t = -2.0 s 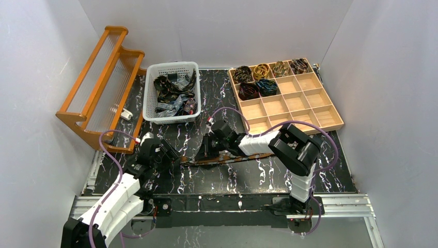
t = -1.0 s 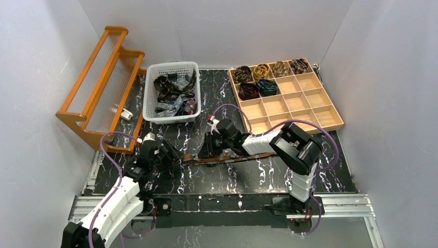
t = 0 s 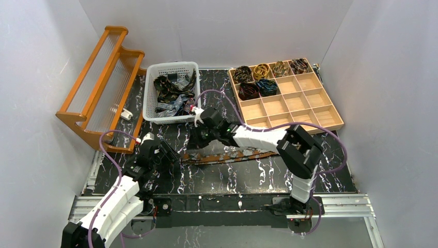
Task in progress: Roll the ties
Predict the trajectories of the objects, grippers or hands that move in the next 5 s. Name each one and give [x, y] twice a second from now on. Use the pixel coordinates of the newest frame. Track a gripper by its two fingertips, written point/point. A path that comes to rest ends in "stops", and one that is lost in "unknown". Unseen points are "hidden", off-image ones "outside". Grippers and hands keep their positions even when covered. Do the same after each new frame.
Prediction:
robot's left gripper: [172, 163]/[180, 157] [171, 163]/[180, 157] [177, 161]/[186, 156] [183, 161]/[186, 160] [184, 161]/[185, 160] [184, 161]/[185, 160] [183, 162]/[185, 161] [180, 161]/[186, 158] [175, 157]/[183, 153] stops
robot's right gripper: [187, 148]/[188, 147] [190, 158]/[191, 158] [192, 159]/[192, 159] [193, 158]/[193, 158] [194, 155]/[196, 155] [199, 157]/[200, 157] [195, 153]/[201, 152] [197, 141]/[214, 140] [198, 153]/[210, 155] [198, 157]/[205, 158] [198, 158]/[202, 159]

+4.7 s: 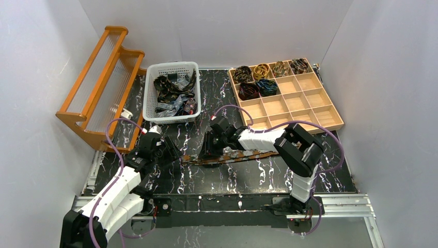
robot's left gripper: [174, 159]/[182, 155] [174, 159]/[182, 155] [175, 158]/[182, 155] [175, 157]/[182, 154] [175, 158]/[182, 154] [177, 161]/[185, 157] [177, 160]/[185, 156] [178, 160]/[185, 157] [179, 162]/[187, 158] [184, 161]/[190, 156] [186, 163]/[189, 159]
robot's right gripper: [199, 157]/[203, 158] [199, 159]/[202, 159] [200, 160]/[201, 160] [197, 152]/[209, 152] [209, 144]/[224, 141] [198, 151]/[206, 152] [198, 155]/[203, 156] [201, 158]/[203, 159] stops

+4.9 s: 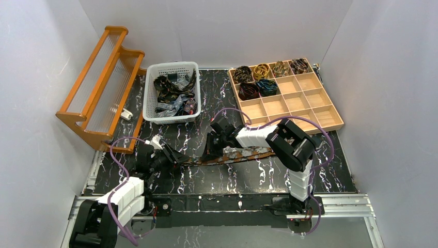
orange and grey patterned tie: [242, 155] [243, 155] [243, 155] [243, 155] [243, 155] [243, 155] [244, 154] [244, 153] [246, 153] [249, 152] [252, 152]
robot's left gripper: [186, 163]/[189, 159] [188, 162]/[189, 161] [184, 157]/[185, 156] [183, 156]/[184, 155] [182, 158]/[183, 158] [180, 158]/[182, 157] [180, 157]/[181, 157] [181, 155]/[183, 155] [182, 155]/[183, 155] [189, 156]/[190, 156] [196, 157]/[205, 159]
robot's right gripper: [202, 160]/[202, 161] [201, 161]/[202, 161] [199, 160]/[200, 161] [198, 152]/[200, 153] [194, 155]/[196, 155] [192, 159]/[193, 159] [191, 159]/[192, 159] [192, 158]/[193, 158] [212, 144]/[213, 145] [221, 140]/[223, 141] [223, 142]/[225, 143]

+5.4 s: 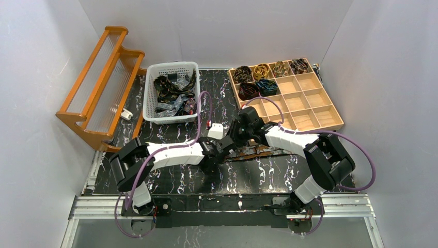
orange and grey patterned tie: [252, 152] [245, 154] [242, 154] stops
robot's left gripper: [206, 156]/[217, 157] [189, 141]/[204, 139] [165, 155]/[178, 147] [168, 156]/[181, 149] [169, 160]/[182, 152] [170, 160]/[183, 153] [170, 159]/[183, 151] [171, 157]/[184, 150] [175, 158]/[186, 151] [181, 156]/[185, 154] [178, 158]/[182, 156]
robot's right gripper: [222, 142]/[226, 145] [213, 139]/[225, 138] [195, 163]/[200, 147] [193, 167]/[196, 150] [197, 165]/[197, 154] [196, 165]/[197, 157] [198, 164]/[203, 146] [196, 154]/[209, 151] [201, 157]/[207, 158] [198, 156]/[200, 157] [191, 160]/[191, 160]

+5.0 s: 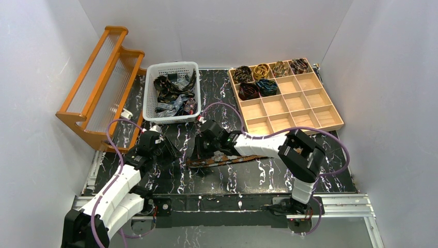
robot's left gripper: [178, 158]/[182, 156] [180, 157]/[186, 154] [184, 158]/[191, 155] [185, 159]/[192, 156] [186, 161]/[192, 158] [188, 159]/[193, 156] [188, 160]/[193, 158] [187, 162]/[194, 159] [192, 162]/[197, 159] stops
robot's right gripper: [191, 160]/[191, 160] [199, 161]/[200, 161] [200, 149]/[207, 150] [208, 157]/[214, 158] stops

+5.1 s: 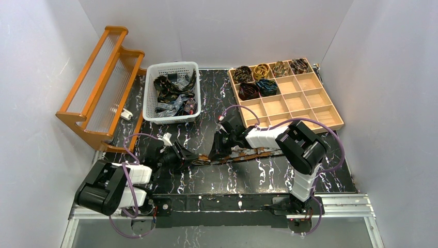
orange and grey patterned tie: [244, 154] [244, 153] [244, 153] [243, 156] [240, 161] [240, 162] [240, 162] [240, 162] [241, 162] [243, 162] [245, 162]
robot's left gripper: [196, 162]/[198, 159] [194, 161]/[195, 160] [187, 160]/[188, 159] [183, 161]/[184, 160] [179, 160]/[181, 160] [180, 159]/[181, 159] [178, 159]/[180, 159] [177, 158]/[179, 158] [179, 156]/[181, 156] [181, 155]/[185, 156] [185, 156]/[188, 157]
robot's right gripper: [209, 158]/[211, 158] [207, 157]/[210, 157] [211, 148]/[213, 148] [216, 160]/[219, 160] [203, 151]/[209, 152] [190, 162]/[194, 163] [188, 162]/[190, 162] [195, 152]/[199, 153] [219, 143]/[224, 145] [222, 141]/[228, 143] [225, 140]/[232, 144]

